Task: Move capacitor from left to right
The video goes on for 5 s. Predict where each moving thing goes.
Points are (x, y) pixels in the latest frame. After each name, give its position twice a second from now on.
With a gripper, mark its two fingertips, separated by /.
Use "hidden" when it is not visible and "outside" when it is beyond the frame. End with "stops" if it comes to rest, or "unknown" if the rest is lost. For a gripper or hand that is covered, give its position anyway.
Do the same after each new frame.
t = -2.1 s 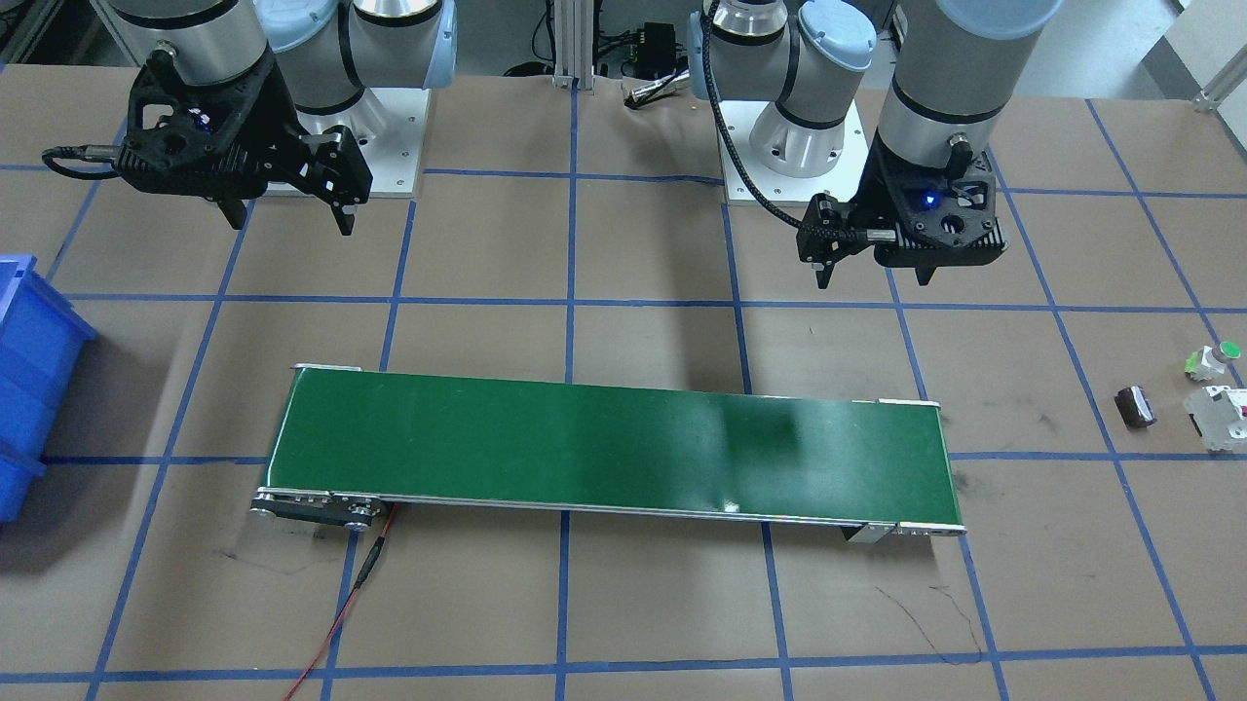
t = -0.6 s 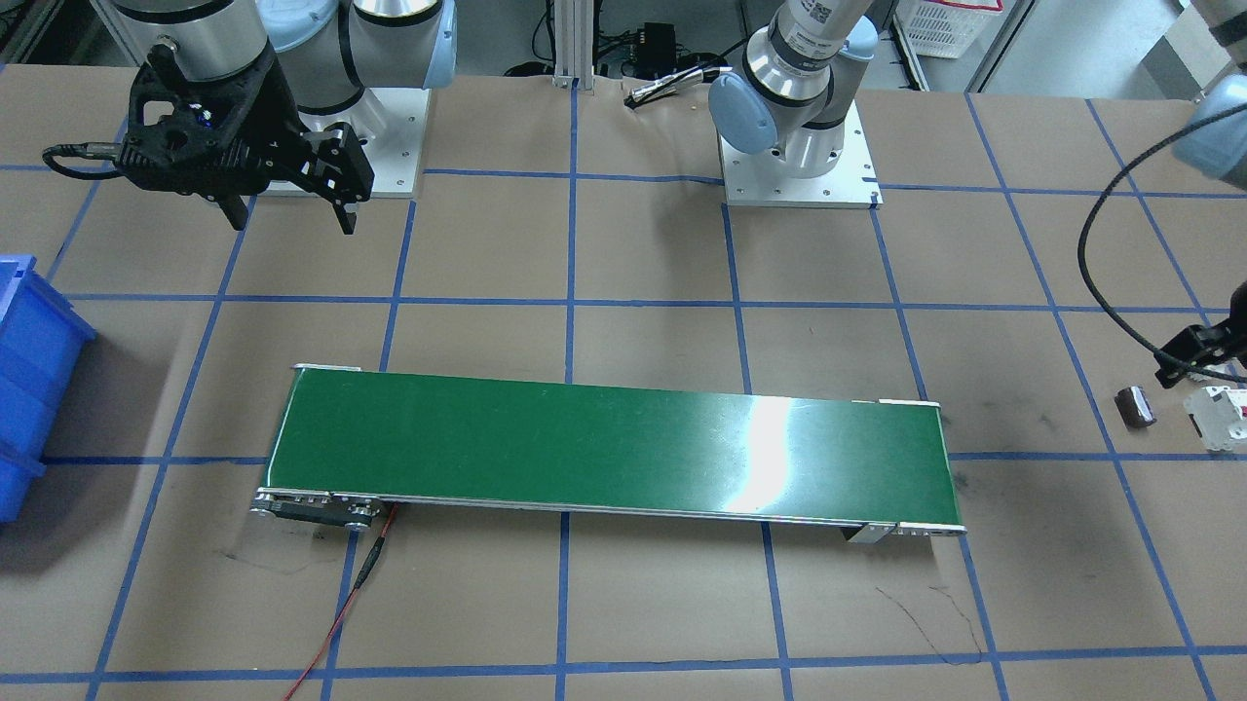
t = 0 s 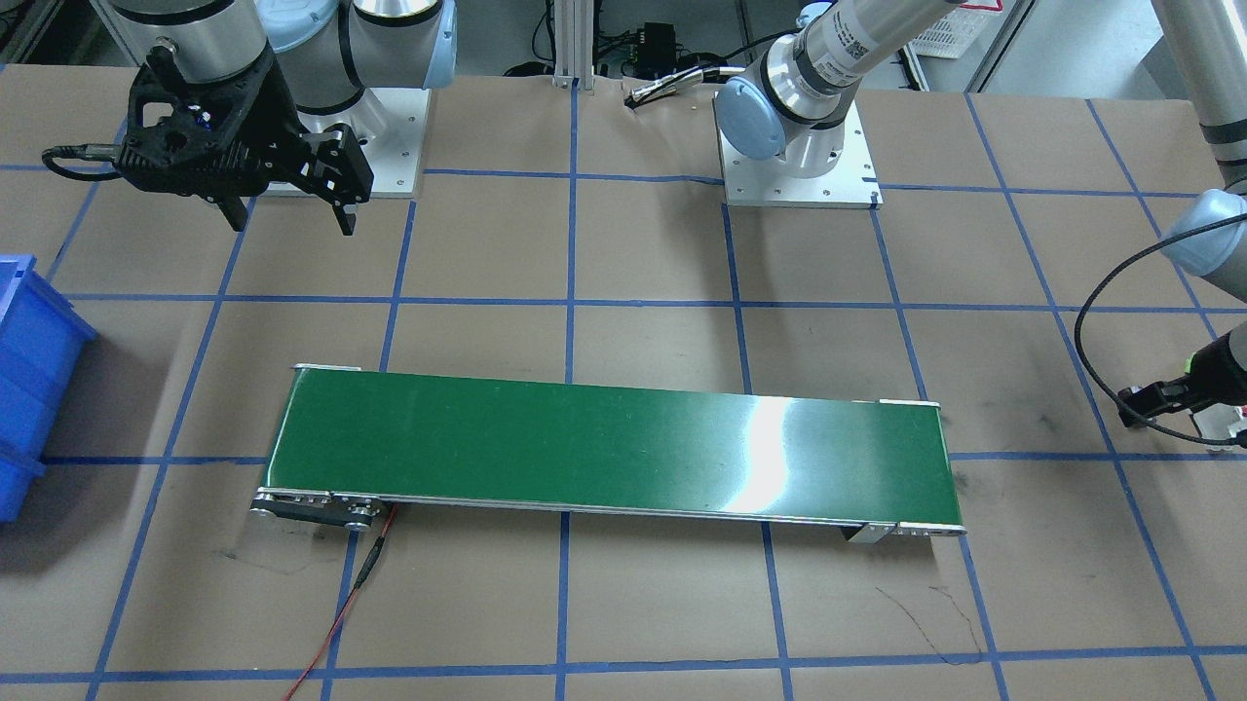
small dark cylindrical capacitor: (1134, 405) (1134, 405) (1134, 405) (1134, 405) (1132, 406) (1125, 411) (1118, 416) (1060, 431) (993, 448) (931, 464) (897, 464)
robot's left gripper: (1187, 407)/(1126, 420) (1174, 404)/(1115, 417) (1169, 400)/(1113, 411) (1156, 401)/(1115, 410) (1148, 398)/(1114, 405) (1152, 392)/(1131, 396) (1140, 399)/(1111, 399) (1018, 454)/(986, 451) (962, 482)/(934, 476) (945, 485)/(919, 480) (934, 467)/(906, 463)

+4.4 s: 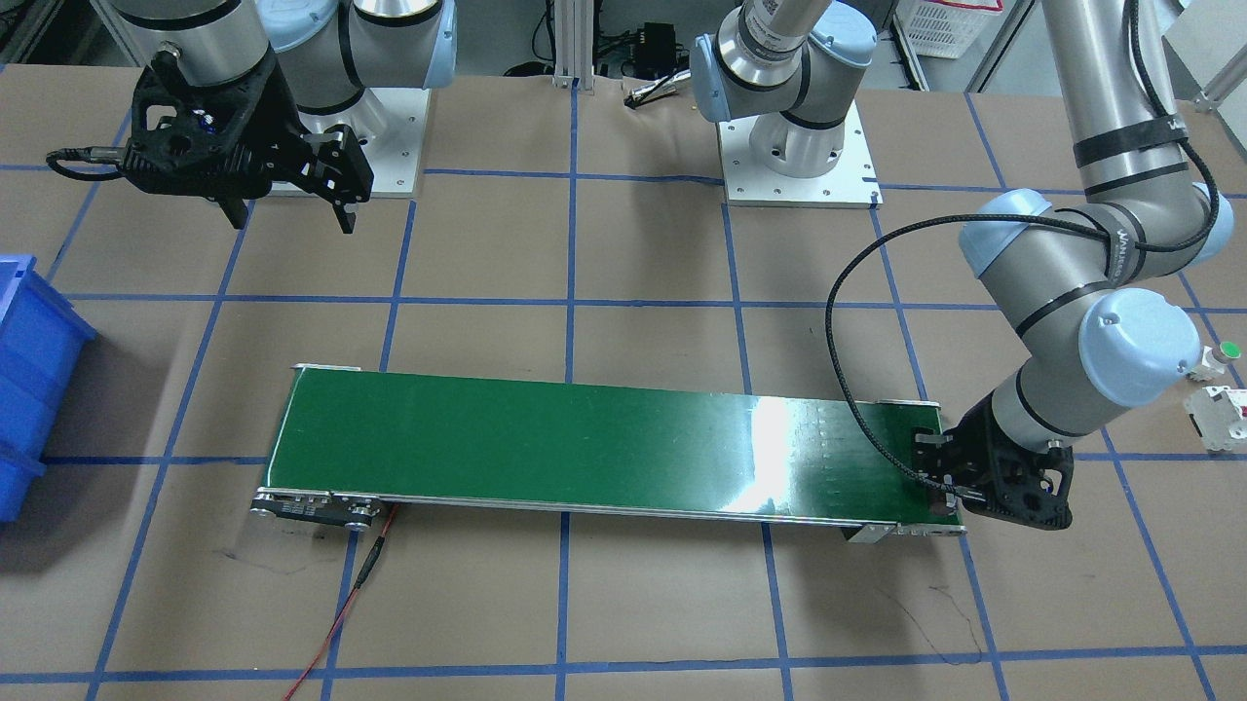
small dark cylindrical capacitor: (935, 463) (901, 464) (867, 465) (835, 465) (803, 463) (771, 462) (736, 459) (700, 457) (663, 455) (625, 453) (588, 451)
robot's left gripper: (946, 486)/(920, 480) (936, 470)/(908, 466) (950, 454)/(888, 448) (930, 395)/(843, 391) (918, 350)/(825, 344) (934, 337)/(838, 332) (937, 333)/(840, 325) (943, 327)/(843, 313) (948, 326)/(847, 311) (947, 327)/(846, 311) (965, 321)/(861, 305)
robot's right gripper: (346, 228)/(248, 224) (346, 228)/(248, 224) (346, 228)/(248, 224) (351, 243)/(254, 240) (368, 351)/(276, 348) (396, 402)/(318, 400) (415, 407)/(340, 407) (411, 410)/(337, 410) (410, 413)/(336, 414) (411, 423)/(335, 424) (425, 420)/(350, 421)

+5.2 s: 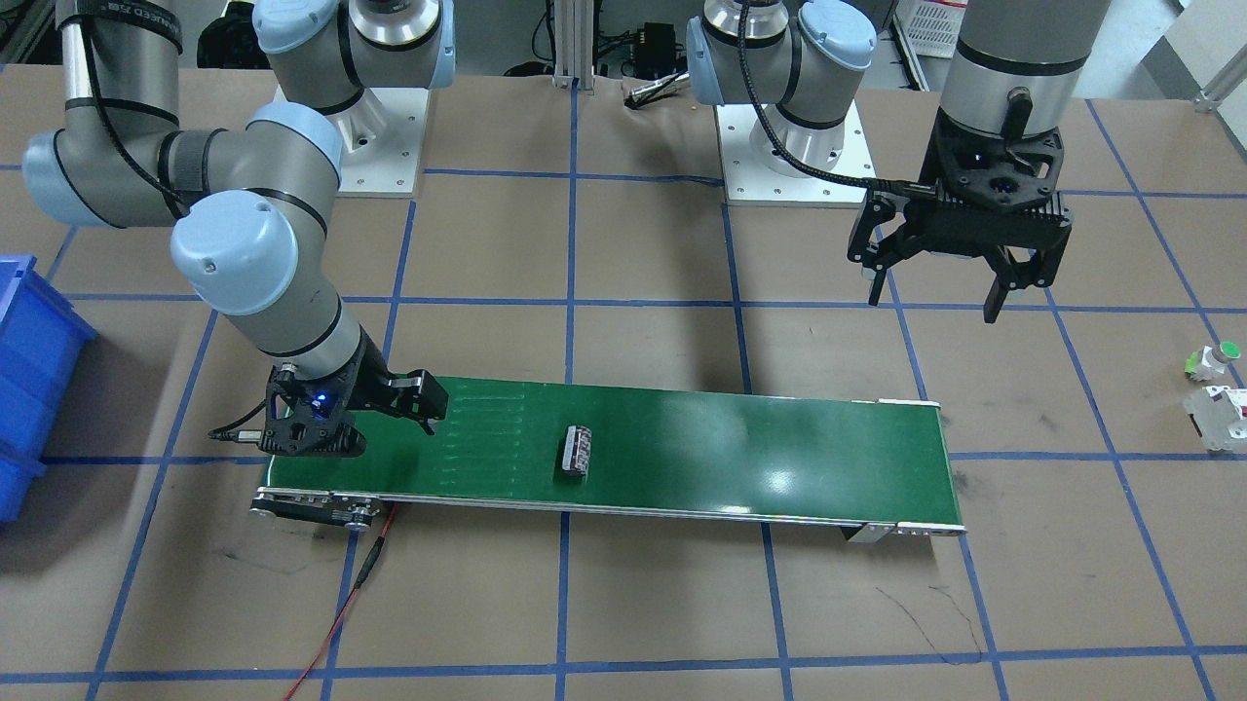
small dark cylindrical capacitor: (575, 450) (537, 448) (499, 446) (456, 446) (414, 446) (377, 445) hidden hidden hidden hidden hidden
robot's left gripper: (981, 318)/(876, 302) (984, 308)/(882, 302) (962, 294)/(869, 304) (950, 288)/(860, 298) (940, 286)/(852, 295) (934, 287)/(846, 296) (932, 289)/(844, 297) (928, 291)/(841, 301) (923, 292)/(837, 303) (920, 292)/(834, 303) (909, 291)/(824, 299)
robot's right gripper: (431, 425)/(356, 424) (436, 432)/(362, 428) (442, 433)/(370, 426) (455, 437)/(383, 429) (443, 443)/(375, 435) (400, 442)/(367, 439) (292, 436)/(262, 434) (33, 395)/outside outside outside outside

